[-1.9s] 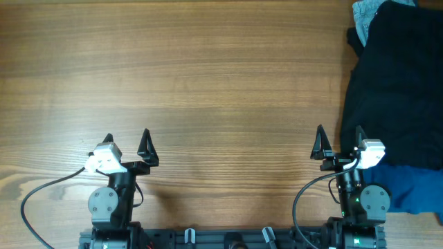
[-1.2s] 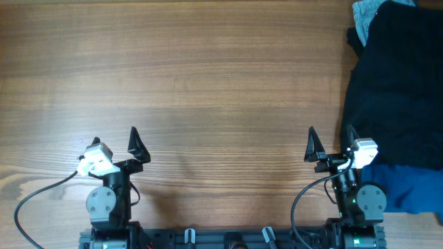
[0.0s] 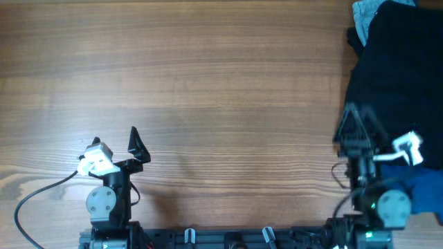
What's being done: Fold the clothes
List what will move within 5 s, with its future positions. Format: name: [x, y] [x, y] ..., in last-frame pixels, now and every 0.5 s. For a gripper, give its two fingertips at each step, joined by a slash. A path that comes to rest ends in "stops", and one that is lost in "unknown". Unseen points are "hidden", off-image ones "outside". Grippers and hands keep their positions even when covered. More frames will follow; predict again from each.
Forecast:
black shorts: [400, 89] [400, 89] [400, 89] [400, 89] [400, 89] [315, 99] [208, 111] stops
robot's left gripper: [98, 137]/[133, 129] [98, 137]/[133, 129] [98, 137]/[133, 129] [98, 137]/[133, 129] [98, 137]/[133, 129] [98, 137]/[133, 129] [98, 137]/[133, 129] [98, 137]/[133, 129] [105, 115]/[144, 114] [95, 86]/[124, 76] [114, 102]/[135, 96]
robot's right gripper: [349, 104]/[364, 106] [343, 24]/[380, 36] [358, 20]/[391, 29] [366, 26]/[390, 31] [382, 26]/[383, 26] [292, 15]/[292, 15] [140, 104]/[155, 97] [268, 78]/[301, 86] [259, 110]/[287, 117] stops

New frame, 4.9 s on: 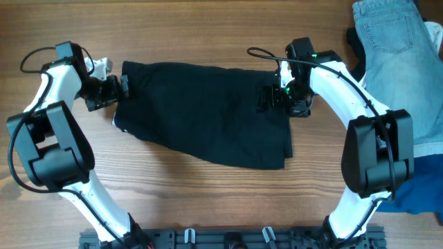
black shorts: [208, 112] [194, 109] [179, 106] [215, 109] [229, 115] [229, 116] [233, 119] [236, 122] [204, 109] [75, 60] [88, 51]
robot's left gripper: [109, 101]/[135, 93] [139, 102]/[139, 102] [116, 78]/[116, 78] [211, 90]/[211, 90] [204, 81]/[231, 85] [196, 108]/[198, 108] [201, 116]/[203, 116] [177, 121]/[204, 116] [206, 110]/[206, 110] [48, 97]/[48, 97] [102, 88]/[102, 88]
robot's right gripper: [259, 110]/[287, 115] [258, 110]/[287, 115] [248, 105]/[277, 108] [250, 107]/[278, 111] [263, 88]/[291, 95] [247, 126]/[253, 126] [267, 148]/[270, 148] [267, 95]/[302, 96] [268, 88]/[303, 89] [270, 92]/[305, 93] [270, 92]/[305, 93]

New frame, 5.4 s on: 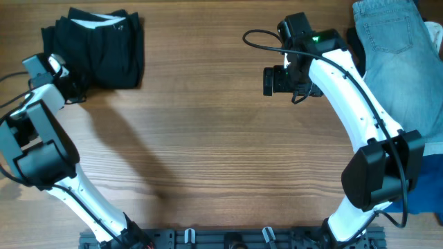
robot's left gripper: [89, 76]/[89, 76] [77, 62]/[78, 60] [74, 85]/[90, 61] [52, 52]/[52, 52] [45, 64]/[57, 50] [59, 90]/[83, 62] [60, 90]/[83, 62] [61, 90]/[84, 62] [61, 90]/[84, 62] [70, 91]/[95, 65] [110, 112]/[145, 101]
robot's right gripper: [269, 91]/[304, 92] [271, 97]/[306, 97] [271, 97]/[306, 97] [269, 95]/[304, 96] [268, 93]/[302, 94] [308, 117]/[353, 119] [313, 114]/[358, 118] [315, 117]/[352, 113] [311, 129]/[346, 125] stops

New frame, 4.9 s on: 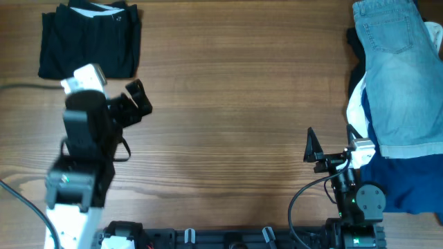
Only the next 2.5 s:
robot's left gripper: [105, 97]/[142, 84] [109, 133]/[141, 126] [108, 130]/[141, 126] [111, 134]/[146, 130] stops

